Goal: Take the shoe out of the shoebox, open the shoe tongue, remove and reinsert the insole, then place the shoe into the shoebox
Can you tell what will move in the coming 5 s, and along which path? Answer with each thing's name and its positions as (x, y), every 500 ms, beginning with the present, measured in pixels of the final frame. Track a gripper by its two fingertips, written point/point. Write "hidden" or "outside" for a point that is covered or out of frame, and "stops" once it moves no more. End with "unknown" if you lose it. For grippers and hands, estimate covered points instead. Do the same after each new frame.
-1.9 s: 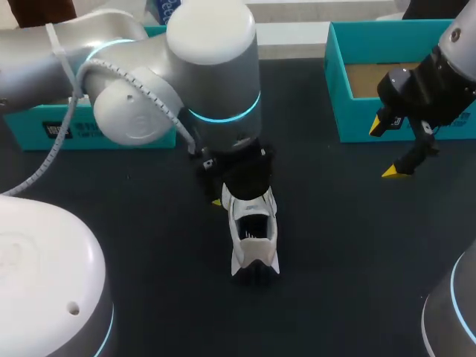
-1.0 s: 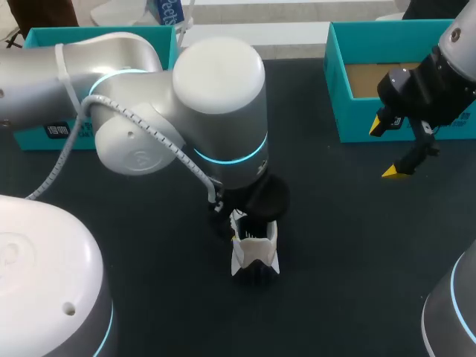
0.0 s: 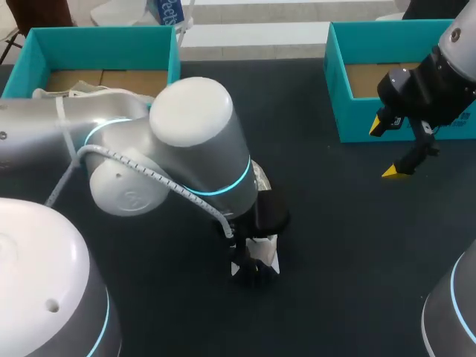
beige sneaker with white logo: (251, 219) (251, 219) (251, 219) (246, 193) (238, 151) (231, 129) (220, 106) (194, 76) (149, 46) (100, 28) (74, 19)
robot's left gripper: (251, 237)/(252, 270) (256, 251)/(260, 280) (258, 268)/(260, 280) (251, 258)/(251, 268) (234, 204)/(233, 214) (222, 165)/(220, 173) (217, 161)/(214, 170) (171, 125)/(167, 133) (115, 88)/(111, 94) (61, 64)/(57, 69) (34, 56)/(28, 61)

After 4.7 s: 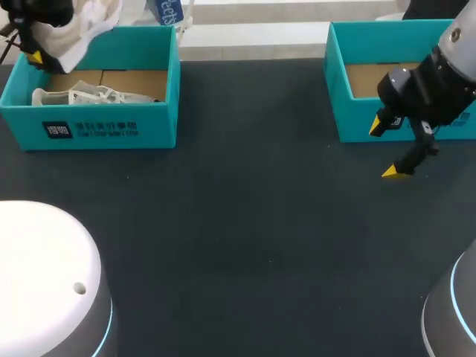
beige sneaker with white logo: (80, 21) (70, 17) (59, 13) (55, 11) (54, 8) (61, 10) (70, 29) (75, 40) (79, 37) (87, 41) (94, 54)
robot's left gripper: (42, 58)/(37, 63) (34, 56)/(29, 61) (28, 53)/(24, 58) (12, 41)/(9, 46) (16, 38)/(11, 42) (9, 32)/(1, 35) (9, 36)/(1, 36) (11, 41)/(3, 40) (17, 41)/(9, 41) (29, 44)/(22, 44) (39, 59)/(32, 58)

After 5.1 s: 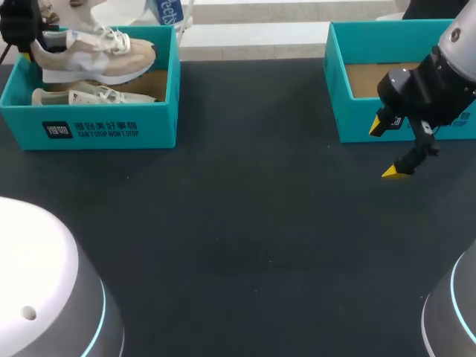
beige sneaker with white logo: (95, 57) (101, 68) (104, 74) stops
robot's left gripper: (40, 62)/(33, 62) (48, 77)/(42, 77) (51, 81)/(44, 81) (54, 88)/(48, 88) (60, 86)/(46, 86) (58, 81)/(42, 80) (60, 69)/(38, 69) (53, 68)/(18, 68) (51, 73)/(15, 73) (50, 96)/(16, 94) (45, 107)/(27, 106)

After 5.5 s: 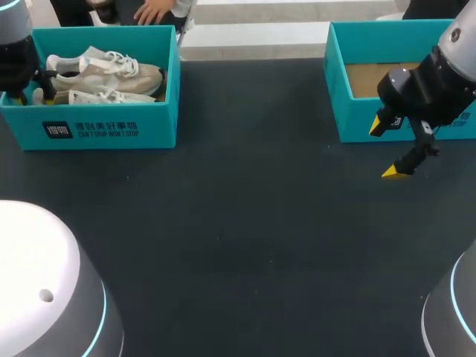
white sneaker with black logo: (95, 108) (94, 107) (83, 87) (69, 61) (60, 50) (60, 49) (74, 49) (99, 69) (134, 104) (163, 150) (162, 151)
robot's left gripper: (50, 109)/(27, 108) (39, 110)/(34, 110) (26, 86)/(21, 85) (3, 50)/outside outside outside (1, 40)/outside (27, 65)/(22, 66) (60, 97)/(55, 97) (88, 130)/(83, 129) (87, 130)/(82, 130)

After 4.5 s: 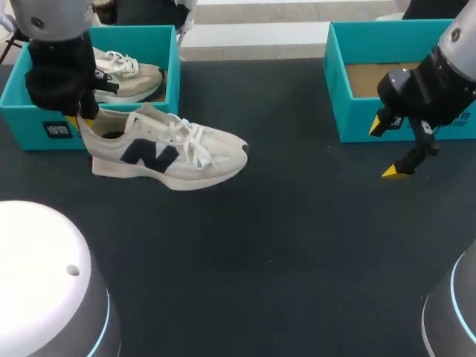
white sneaker with black logo: (163, 150) (162, 151) (182, 159) (225, 173) (250, 194) (256, 219) (253, 236) (252, 240) stops
robot's left gripper: (88, 130)/(83, 129) (87, 130)/(82, 130) (102, 138)/(97, 137) (150, 152)/(145, 152) (177, 180)/(172, 180) (184, 207)/(180, 206) (186, 225)/(181, 225) (196, 233)/(173, 232) (211, 213)/(166, 218) (171, 195)/(128, 215) (165, 194)/(124, 219)

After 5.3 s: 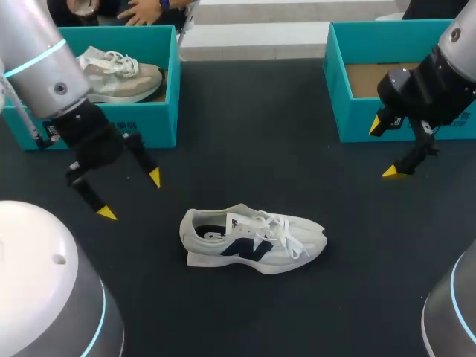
robot's left gripper: (154, 190)/(117, 219) (120, 193)/(96, 227) (105, 196)/(94, 232) (103, 204)/(97, 241) (130, 212)/(128, 247) (165, 213)/(162, 248) (182, 220)/(180, 256) (192, 223)/(189, 259) (205, 224)/(203, 259) stops

